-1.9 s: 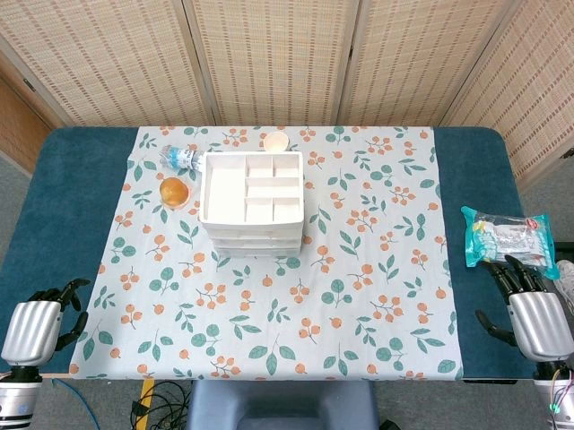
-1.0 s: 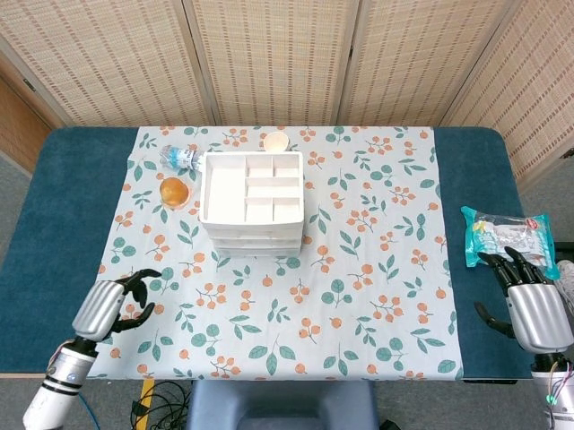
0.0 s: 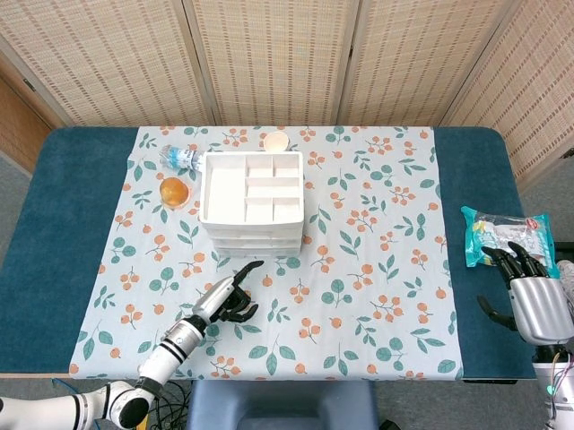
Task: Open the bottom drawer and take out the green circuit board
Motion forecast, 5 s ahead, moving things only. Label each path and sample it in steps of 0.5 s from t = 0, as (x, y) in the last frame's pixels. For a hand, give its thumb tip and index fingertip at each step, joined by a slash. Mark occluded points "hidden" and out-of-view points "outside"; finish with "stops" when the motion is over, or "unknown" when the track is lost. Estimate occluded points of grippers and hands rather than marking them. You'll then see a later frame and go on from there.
left robot hand: (257, 305)/(264, 262) (267, 296)/(267, 255) (266, 285)/(262, 245) (272, 282)/(268, 245) (273, 278)/(270, 245) (274, 276)/(272, 246) (274, 279)/(274, 250) (273, 285)/(275, 256) (269, 292)/(270, 258) (255, 300)/(261, 267) (246, 293)/(254, 257)
right robot hand: (478, 297)/(483, 248) (483, 296)/(487, 247) (487, 296)/(492, 246) (491, 296)/(496, 246) (492, 296)/(498, 246) (492, 296)/(498, 246) (491, 296)/(497, 247) (489, 297)/(495, 247) stops

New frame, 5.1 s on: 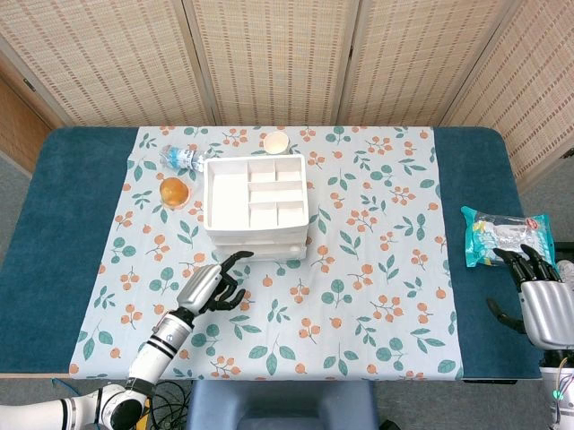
clear plastic drawer: (261, 238) (261, 238) (261, 238) (262, 246) (263, 255) (265, 263) (265, 266) (267, 271) (267, 275) stops
small white ball: (294, 249) (294, 249) (294, 249) (295, 259) (297, 270) (299, 278) (301, 282) (302, 285) (302, 290) stops
left robot hand: (244, 290)/(253, 254) (243, 284)/(252, 249) (245, 285)/(255, 251) (246, 288)/(257, 265) (247, 297)/(258, 275) (247, 305)/(259, 284) (249, 309)/(261, 288) (250, 314)/(262, 292) (250, 319)/(263, 298) (250, 323)/(264, 301) (250, 324)/(264, 298)

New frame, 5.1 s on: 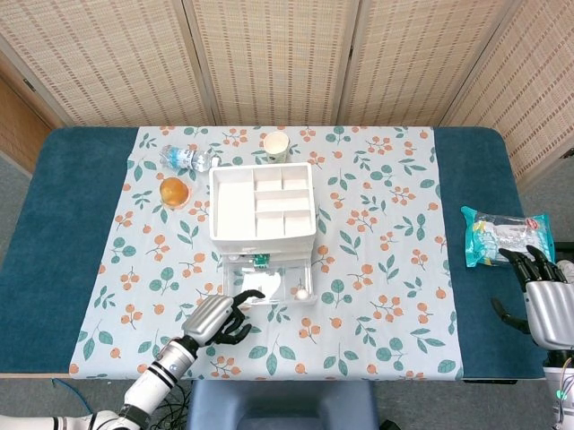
left robot hand: (250, 324)/(265, 297) (244, 321)/(260, 288) (224, 299)/(244, 281) (225, 285)/(243, 276) (222, 283)/(248, 267) (221, 291)/(252, 268) (234, 293)/(262, 267) (247, 289)/(271, 264) (251, 285)/(270, 258) (253, 286)/(269, 264) (257, 293)/(272, 277)

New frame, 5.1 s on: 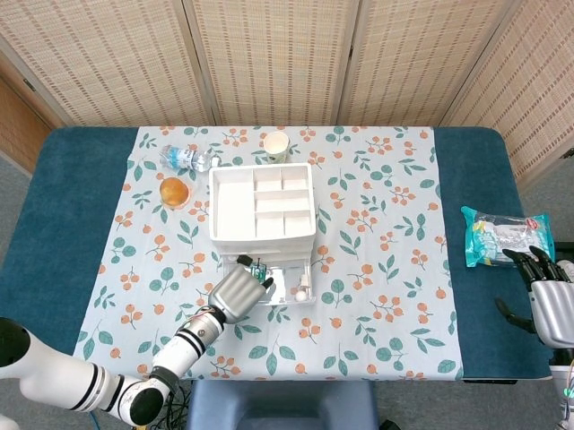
left robot hand: (257, 295)/(273, 279) (260, 296)/(284, 278) (256, 290)/(283, 270) (247, 294)/(273, 265) (252, 305)/(268, 262) (248, 290)/(277, 260) (254, 288)/(280, 263) (257, 286)/(277, 266) (259, 284)/(275, 271) stops

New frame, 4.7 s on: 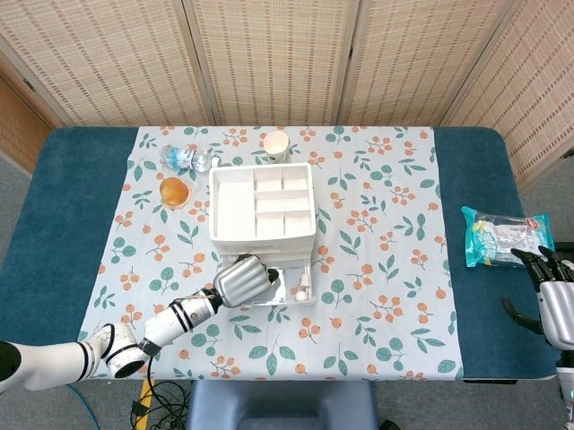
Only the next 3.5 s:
green circuit board: hidden hidden hidden hidden hidden (193, 268) (182, 273) (191, 290)
left robot hand: (261, 283)/(273, 274) (262, 283)/(274, 274) (264, 282)/(275, 273) (262, 286)/(274, 278) (229, 281)/(240, 271) (195, 275)/(205, 264) (184, 278)/(194, 266) (168, 281)/(179, 258)

